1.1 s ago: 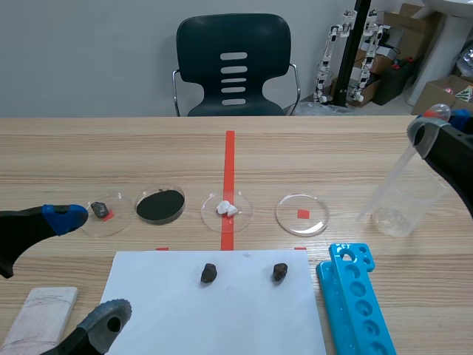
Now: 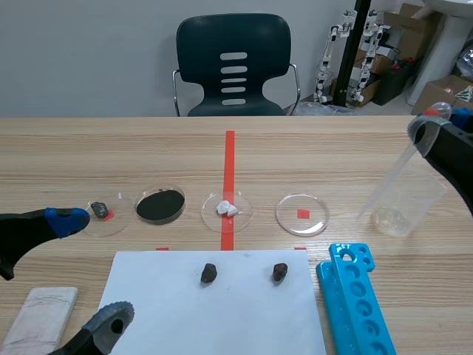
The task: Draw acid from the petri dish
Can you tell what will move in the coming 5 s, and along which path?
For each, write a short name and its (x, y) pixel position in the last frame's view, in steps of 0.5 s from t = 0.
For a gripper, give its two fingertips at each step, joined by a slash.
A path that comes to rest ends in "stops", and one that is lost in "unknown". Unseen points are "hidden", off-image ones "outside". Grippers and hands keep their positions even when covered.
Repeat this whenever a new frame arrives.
clear plastic dropper with red tape: (407, 152) (408, 96) (395, 115) (364, 129) (346, 146) (331, 164) (322, 177) (323, 180) stops
robot's right gripper: (422, 127)/(424, 126) (419, 68)/(421, 66) (404, 92)/(405, 92) (372, 113)/(374, 112) (338, 140)/(340, 140) (324, 159)/(326, 158) (325, 157)/(326, 156) (326, 161)/(327, 160) stops

